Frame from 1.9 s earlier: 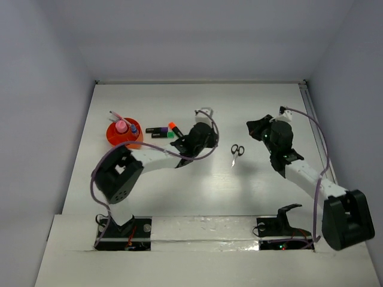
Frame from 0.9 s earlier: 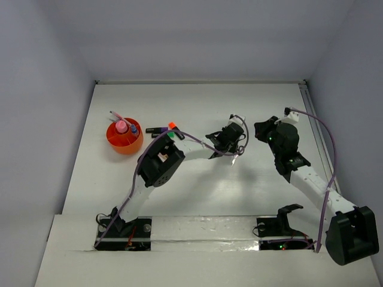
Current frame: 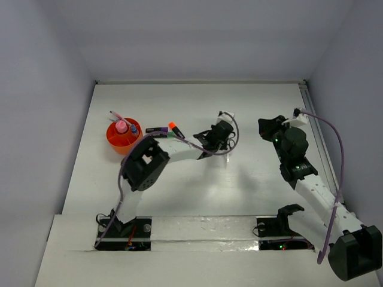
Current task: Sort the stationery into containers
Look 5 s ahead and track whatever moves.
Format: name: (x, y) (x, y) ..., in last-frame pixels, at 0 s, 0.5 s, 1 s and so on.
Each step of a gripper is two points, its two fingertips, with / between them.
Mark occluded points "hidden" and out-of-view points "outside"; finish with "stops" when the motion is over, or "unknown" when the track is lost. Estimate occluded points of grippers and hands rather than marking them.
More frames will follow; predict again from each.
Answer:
black-handled scissors: (228, 148) (149, 123) hidden (114, 109) (117, 106) (125, 107) (133, 109) (131, 110) (127, 112) (122, 114) (122, 116)
round orange desk organizer: (124, 136) (124, 136) (124, 136) (124, 136) (124, 136) (124, 136) (124, 136) (126, 137) (129, 138) stops
left gripper: (229, 141)/(224, 143) (149, 121)/(144, 124) (109, 118)/(106, 121) (114, 108)/(110, 111) (117, 106)/(113, 109) (125, 107)/(121, 110) (133, 108)/(128, 111) (131, 109)/(127, 112) (127, 109)/(122, 112) (121, 111)/(117, 114) (122, 120)/(121, 125)
right gripper: (259, 119)/(259, 123) (242, 122)/(243, 126) (232, 127)/(233, 129) (232, 126)/(233, 129) (233, 126)/(233, 128) (230, 127)/(231, 130) (230, 127)/(231, 130) (225, 130)/(226, 132) (220, 132)/(220, 134) (212, 135)/(213, 138) (175, 139)/(181, 144)

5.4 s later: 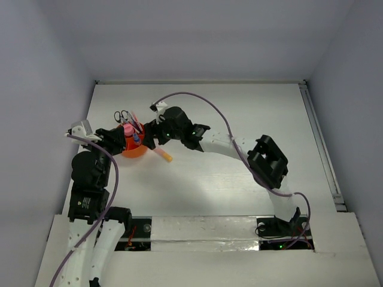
black-handled scissors: (122, 118) (119, 121) (114, 124) hidden hidden (110, 132) (111, 129) stops
pale yellow-capped highlighter: (162, 153) (162, 153) (162, 153) (162, 153) (162, 153) (162, 153) (162, 153) (162, 153) (162, 153) (166, 151) (173, 154)
right gripper: (143, 142)/(153, 149) (136, 138)/(146, 150) (132, 129)/(143, 146) (134, 125)/(145, 144) (137, 123)/(148, 143) (144, 128)/(153, 146) (152, 140)/(160, 149) (152, 143)/(161, 150) (151, 146)/(159, 152) (158, 148)/(163, 152) (163, 151)/(167, 155)

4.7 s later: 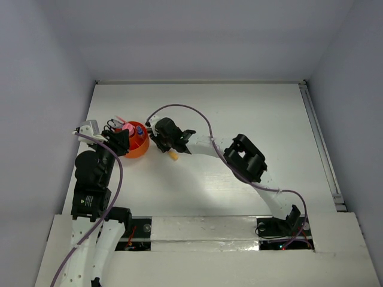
pale yellow-capped highlighter: (168, 150) (175, 157) (176, 155) (153, 142) (133, 138) (124, 139) (122, 140) (123, 140) (125, 144) stops
right gripper: (160, 148)/(164, 152) (165, 152)/(169, 157) (166, 150)/(169, 154) (144, 129)/(144, 135) (124, 123)/(122, 130) (116, 125)/(115, 132) (114, 128)/(114, 133) (114, 130)/(114, 136) (120, 133)/(121, 137) (137, 132)/(139, 135) (173, 120)/(180, 127)

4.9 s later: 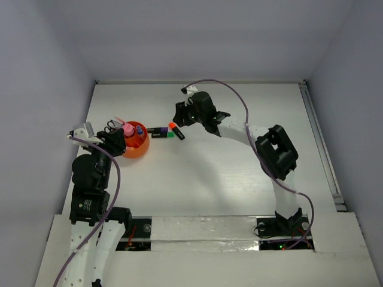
orange-capped black highlighter: (177, 131) (177, 131) (178, 130) (180, 129) (181, 131) (131, 133) (128, 140) (123, 141) (124, 143) (127, 144) (131, 147)
right gripper: (174, 120)/(180, 127) (170, 117)/(176, 128) (170, 119)/(177, 128) (174, 123)/(179, 125) (174, 124)/(180, 127) (121, 121)/(123, 128) (116, 131)/(120, 137) (112, 131)/(115, 137) (113, 133)/(116, 139) (116, 131)/(121, 141) (123, 132)/(132, 147)

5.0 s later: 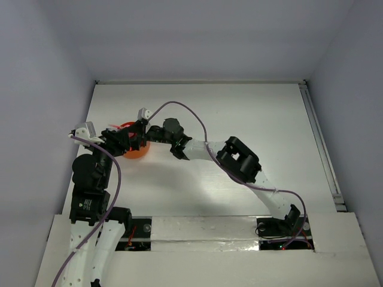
green-capped black highlighter: hidden (163, 135) (164, 136) (167, 138) (170, 140) (178, 146) (183, 150) stops
right gripper: (120, 133)/(130, 148) (154, 121)/(157, 127) (169, 121)/(170, 124) (171, 128)/(174, 133) (174, 135)/(178, 142) (182, 146)/(187, 152) (186, 152)/(193, 156) (185, 148)/(194, 153) (185, 141)/(195, 147) (190, 139)/(198, 145) (178, 141)/(185, 147)

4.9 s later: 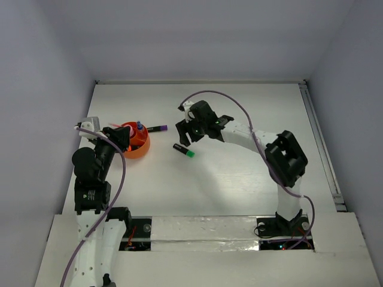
green-capped black highlighter: (184, 150) (184, 150) (181, 151) (168, 144) (147, 138) (136, 137) (134, 138) (132, 141) hidden (131, 145) (131, 145)
right gripper: (180, 140)/(187, 146) (170, 144)/(177, 152) (169, 145)/(174, 149) (157, 137)/(164, 141) (139, 127)/(142, 132) (130, 124)/(131, 129) (128, 127)/(128, 131) (126, 130)/(127, 137) (132, 133)/(129, 145) (148, 129)/(148, 132) (172, 118)/(181, 122)

